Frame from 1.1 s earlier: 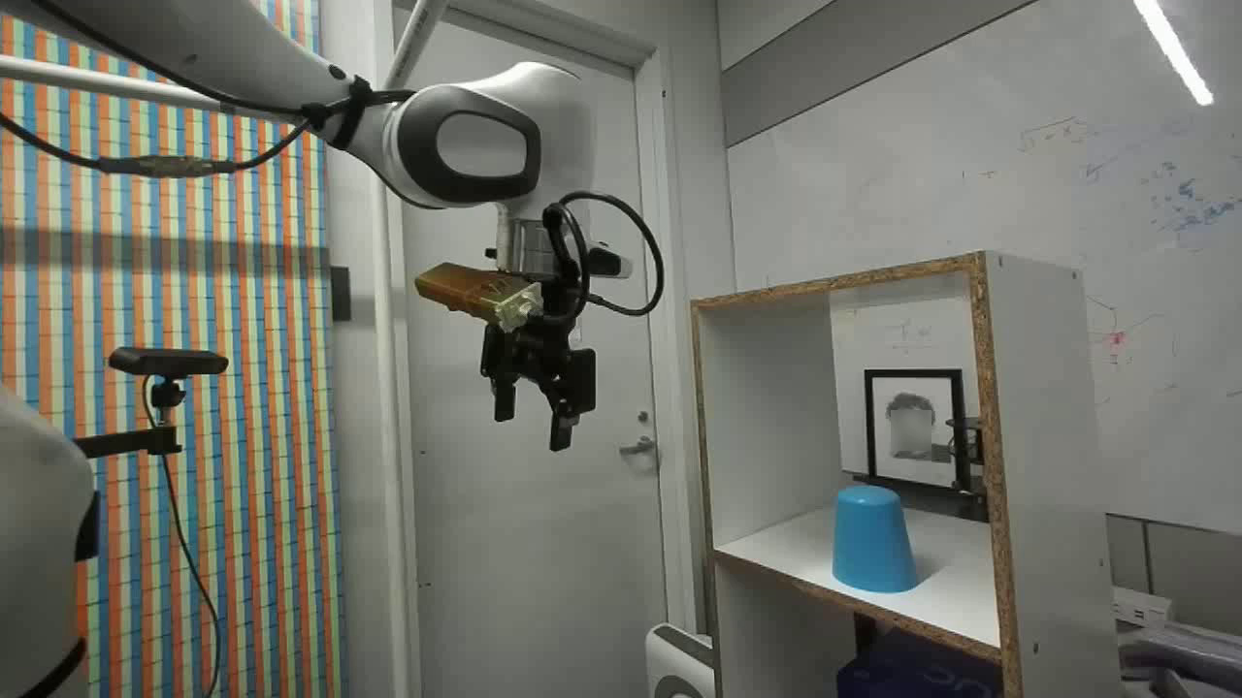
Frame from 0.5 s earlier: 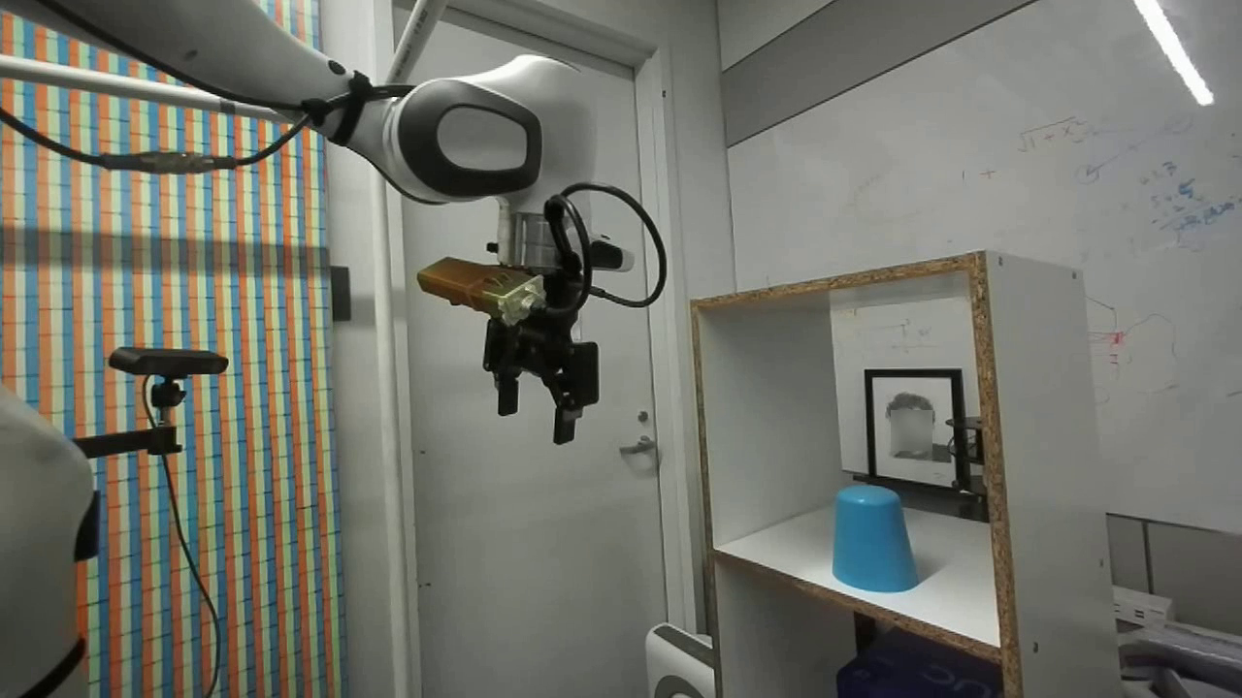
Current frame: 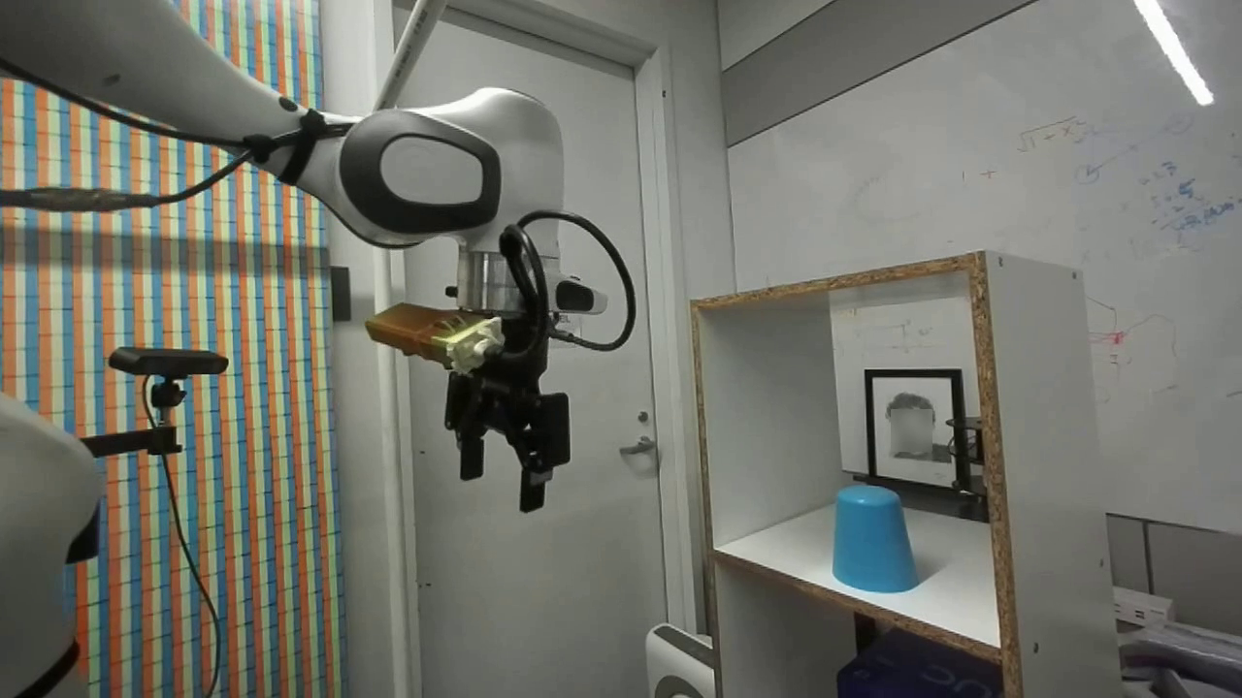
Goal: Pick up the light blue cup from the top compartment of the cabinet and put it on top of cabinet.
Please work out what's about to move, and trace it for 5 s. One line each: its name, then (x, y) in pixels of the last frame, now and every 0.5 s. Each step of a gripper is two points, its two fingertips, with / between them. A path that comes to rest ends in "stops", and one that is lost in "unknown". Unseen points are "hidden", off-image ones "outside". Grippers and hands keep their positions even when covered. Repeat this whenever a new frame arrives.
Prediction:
light blue cup: (873, 539) (873, 539) (873, 539) (873, 539) (873, 538) (873, 536) (851, 527) (783, 516) (729, 454) (712, 299) (745, 165)
gripper: (533, 507)/(476, 480) (670, 512)/(588, 494) (803, 484)/(711, 468) (853, 487)/(765, 468) (884, 500)/(795, 481) (898, 536)/(824, 519) (891, 531)/(827, 516) (803, 507)/(748, 490) (737, 511)/(685, 494) (695, 360)/(648, 358) (764, 122)/(708, 150)

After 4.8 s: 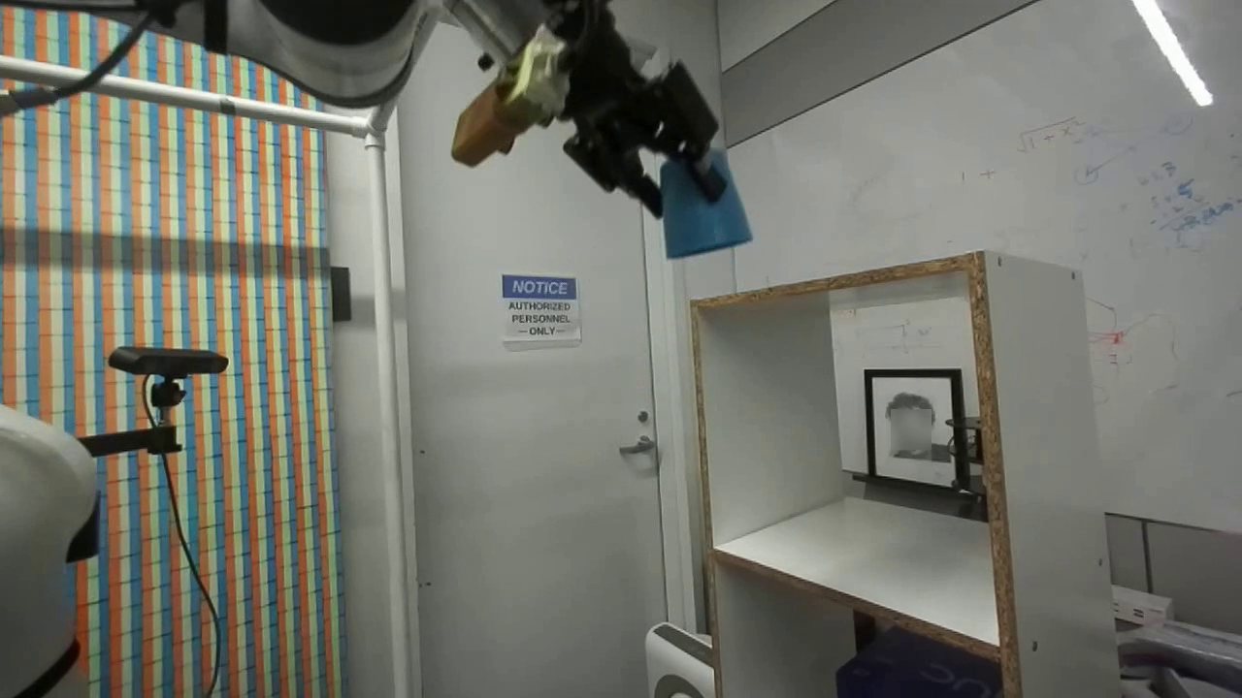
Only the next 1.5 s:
light blue cup: (702, 205) (804, 139) (870, 204) (891, 233)
gripper: (721, 195)/(670, 213) (835, 115)/(774, 137) (905, 217)/(845, 217) (896, 236)/(820, 232)

